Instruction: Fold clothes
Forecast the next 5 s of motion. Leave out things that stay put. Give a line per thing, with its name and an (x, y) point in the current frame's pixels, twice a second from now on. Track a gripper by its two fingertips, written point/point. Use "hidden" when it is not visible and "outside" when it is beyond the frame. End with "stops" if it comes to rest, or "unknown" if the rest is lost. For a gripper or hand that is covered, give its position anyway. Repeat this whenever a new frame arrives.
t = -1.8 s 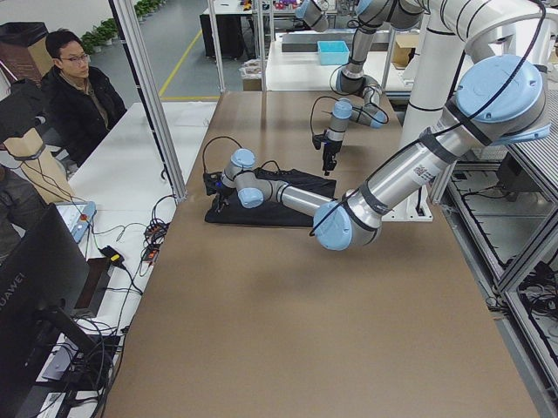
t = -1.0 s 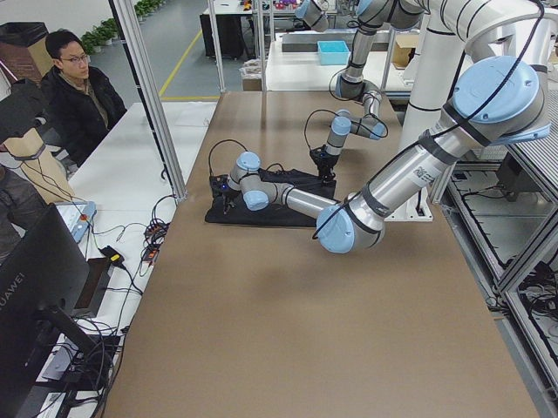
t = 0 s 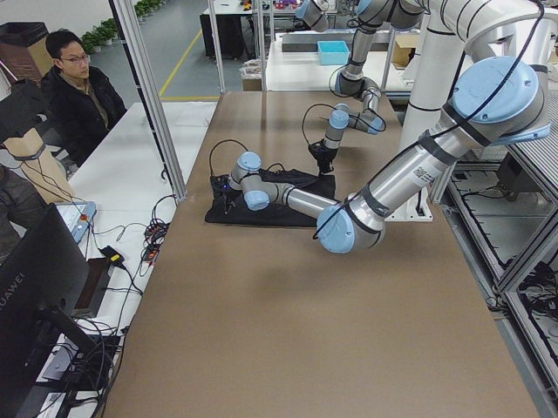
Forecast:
black shirt: (273, 197) (278, 194) (281, 193) stops
left gripper: (226, 214)/(228, 212) (227, 213)/(228, 211) (230, 212)/(232, 209) (234, 210)/(236, 207) stops
right gripper: (321, 177)/(323, 177) (329, 167)/(332, 167) (321, 166)/(324, 166) (309, 166)/(314, 166) (292, 167)/(297, 167) (275, 168)/(279, 167) (286, 167)/(289, 166) (297, 166)/(299, 164) (313, 168)/(316, 167) (329, 172)/(333, 173) (331, 172)/(333, 173)

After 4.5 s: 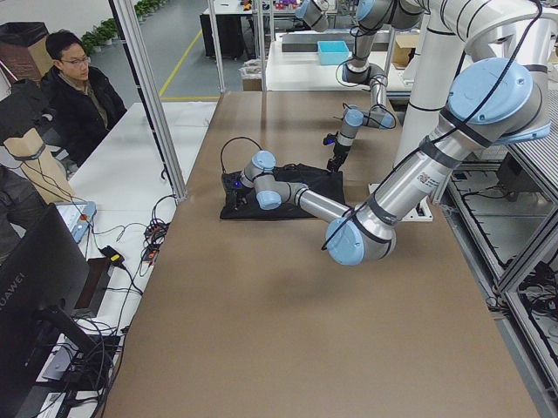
left gripper: (236, 209)/(238, 206) (237, 209)/(238, 206) (237, 208)/(239, 206) (238, 208)/(240, 205) (241, 206)/(243, 203) (265, 209)/(268, 205) (312, 216)/(316, 212) (336, 220)/(340, 216) (345, 222)/(348, 217) (353, 223)/(356, 219) (356, 215)/(359, 210)
right gripper: (330, 172)/(333, 173) (331, 172)/(333, 173) (332, 172)/(334, 173) (333, 171)/(335, 171) (335, 168)/(336, 168) (337, 166)/(338, 166) (338, 166)/(340, 166) (339, 165)/(341, 166) (339, 165)/(341, 166) (339, 165)/(341, 166) (339, 161)/(341, 162)

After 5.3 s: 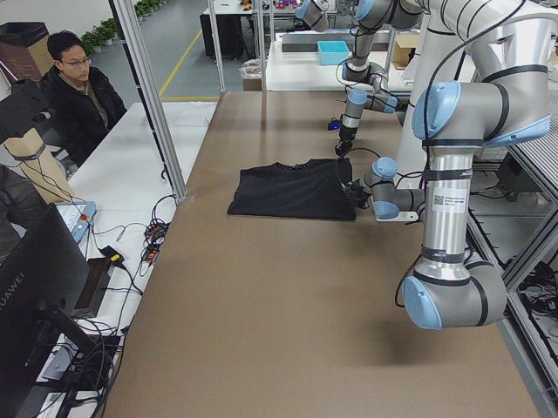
black shirt: (294, 190) (294, 190) (294, 190) (295, 189) (296, 189) (288, 189) (277, 189) (265, 189) (260, 189) stops
left gripper: (357, 209)/(361, 205) (355, 217)/(359, 213) (353, 224)/(358, 220) (355, 215)/(358, 212) (357, 207)/(359, 204) (328, 194)/(330, 192) (288, 182)/(290, 179) (251, 193)/(253, 191) (236, 199)/(238, 197) (235, 202)/(236, 200) (233, 205)/(235, 202)
right gripper: (339, 159)/(341, 159) (339, 159)/(341, 159) (339, 158)/(341, 159) (339, 157)/(341, 157) (339, 155)/(341, 156) (322, 152)/(324, 152) (298, 147)/(300, 147) (270, 152)/(271, 152) (255, 155)/(257, 155) (250, 157)/(252, 157) (244, 158)/(247, 158)

